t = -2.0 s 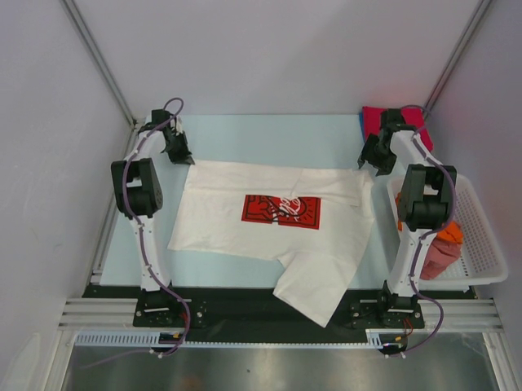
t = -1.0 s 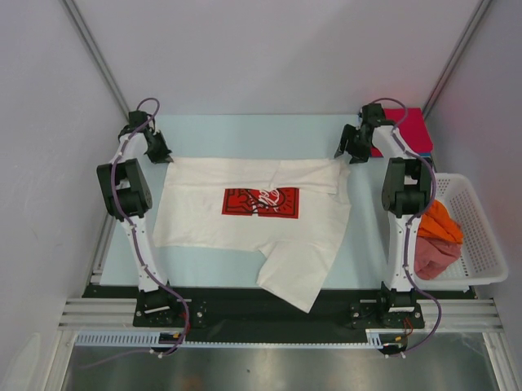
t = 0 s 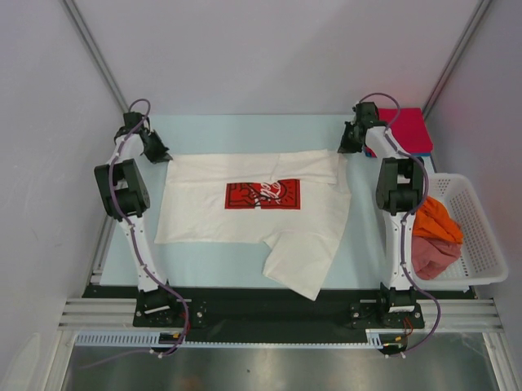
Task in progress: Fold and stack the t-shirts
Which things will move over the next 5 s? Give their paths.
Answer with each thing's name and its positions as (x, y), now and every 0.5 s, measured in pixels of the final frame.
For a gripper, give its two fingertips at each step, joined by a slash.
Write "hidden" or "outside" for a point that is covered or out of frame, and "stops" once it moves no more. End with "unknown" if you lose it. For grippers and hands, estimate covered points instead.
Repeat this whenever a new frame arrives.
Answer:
white t-shirt with red print: (261, 209) (263, 202) (263, 199) stops
robot's left gripper: (171, 159)/(171, 159) (158, 159)/(167, 151) (154, 208)/(165, 198) (156, 230)/(164, 219) (158, 236)/(164, 227) (161, 234)/(162, 232) stops
robot's right gripper: (341, 152)/(341, 152) (338, 136)/(348, 140) (346, 151)/(365, 157) (328, 207)/(347, 213) (327, 214)/(346, 220) (329, 228)/(345, 235) (334, 237)/(339, 240) (330, 240)/(338, 245) (332, 241)/(332, 241) (343, 243)/(343, 243) (346, 224)/(346, 224)

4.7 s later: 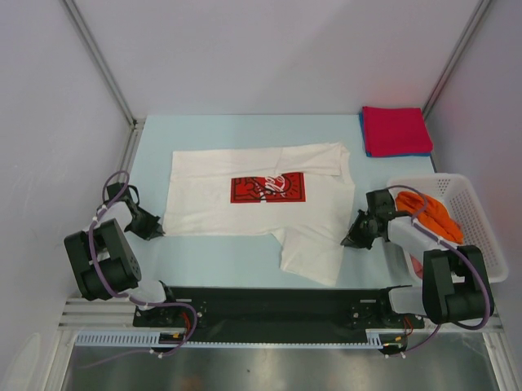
white t-shirt with red print: (268, 202) (267, 194) (267, 187) (266, 180) stops
robot's left gripper: (162, 233)/(162, 233) (162, 227)/(162, 227) (158, 196)/(158, 196) (165, 183)/(165, 183) (167, 181)/(167, 181) (169, 180)/(169, 180) (153, 180)/(162, 170) (178, 188)/(183, 184) (176, 199)/(181, 194) (174, 201)/(179, 197) (173, 202)/(179, 198)
robot's right gripper: (343, 243)/(343, 243) (349, 206)/(349, 206) (343, 188)/(343, 188) (341, 179)/(341, 179) (342, 176)/(342, 176) (341, 174)/(341, 174) (345, 162)/(357, 169) (288, 178)/(292, 179) (272, 189)/(274, 189) (267, 193)/(268, 193) (269, 186)/(270, 186)

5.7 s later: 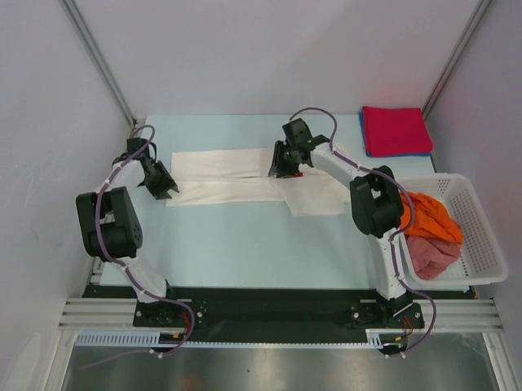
robot's left gripper: (172, 196)/(178, 191) (182, 196)/(188, 191) (180, 204)/(186, 200) (218, 195)/(229, 190) (278, 205)/(289, 201) (281, 204)/(291, 200) (287, 205)/(287, 205) (294, 182)/(294, 182) (287, 167)/(287, 167) (290, 153)/(290, 153) (287, 148)/(287, 148)
robot's right gripper: (269, 175)/(276, 177) (267, 189)/(271, 190) (269, 171)/(274, 173) (312, 181)/(325, 186) (333, 198)/(344, 205) (333, 204)/(343, 211) (333, 207)/(337, 210) (335, 176)/(335, 176) (332, 162)/(332, 162) (336, 150)/(336, 150) (334, 145)/(334, 145)

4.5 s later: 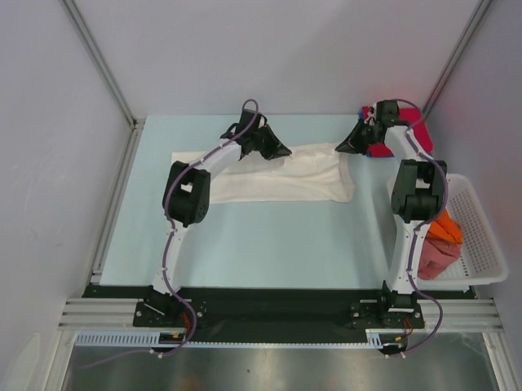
robot's left gripper: (290, 153)/(290, 153) (287, 148)/(287, 148) (286, 146)/(286, 146) (285, 165)/(285, 165) (292, 169)/(292, 169) (287, 149)/(287, 149) (278, 158)/(285, 150) (262, 150)/(268, 146) (257, 185)/(263, 182) (218, 195)/(227, 189) (169, 215)/(182, 200)
robot's right gripper: (336, 150)/(336, 150) (334, 145)/(334, 145) (333, 141)/(333, 141) (334, 158)/(334, 158) (337, 162)/(337, 162) (335, 157)/(335, 157) (334, 143)/(339, 150) (338, 170)/(345, 176) (336, 186)/(342, 191) (339, 188)/(352, 194) (343, 192)/(351, 195)

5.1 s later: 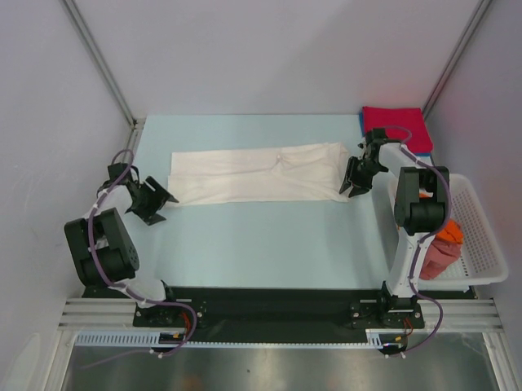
robot's left gripper: (166, 218)/(177, 202) (167, 214)/(175, 204) (172, 208)/(172, 207) (172, 207)/(172, 207) (171, 208)/(171, 208) (170, 208)/(170, 208) (154, 208)/(161, 201) (182, 200)/(186, 196) (215, 179)/(221, 173) (272, 149)/(276, 143) (279, 156)/(283, 150)
robot's right gripper: (341, 192)/(349, 195) (339, 195)/(349, 199) (337, 194)/(348, 198) (342, 196)/(345, 197) (352, 194)/(352, 194) (352, 198)/(352, 198) (354, 191)/(364, 192) (335, 188)/(338, 189) (339, 178)/(344, 180) (323, 148)/(330, 156) (323, 145)/(330, 154)

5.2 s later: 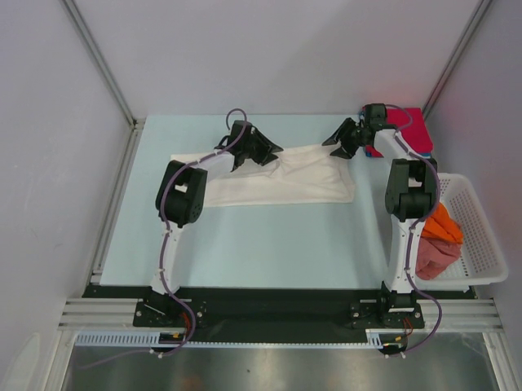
robot's left gripper: (278, 156)/(282, 150) (281, 160)/(285, 153) (284, 158)/(286, 154) (287, 157)/(287, 157) (288, 156)/(288, 156) (288, 156)/(288, 156) (290, 151)/(290, 151) (294, 146)/(294, 146) (288, 161)/(288, 161) (283, 157)/(283, 157) (286, 178)/(286, 178)
robot's right gripper: (323, 145)/(330, 154) (323, 144)/(330, 152) (322, 146)/(330, 155) (323, 146)/(331, 154) (323, 146)/(330, 154) (323, 148)/(327, 151) (322, 146)/(322, 146) (328, 147)/(328, 147) (329, 153)/(329, 153) (330, 158)/(330, 158) (331, 179)/(331, 179)

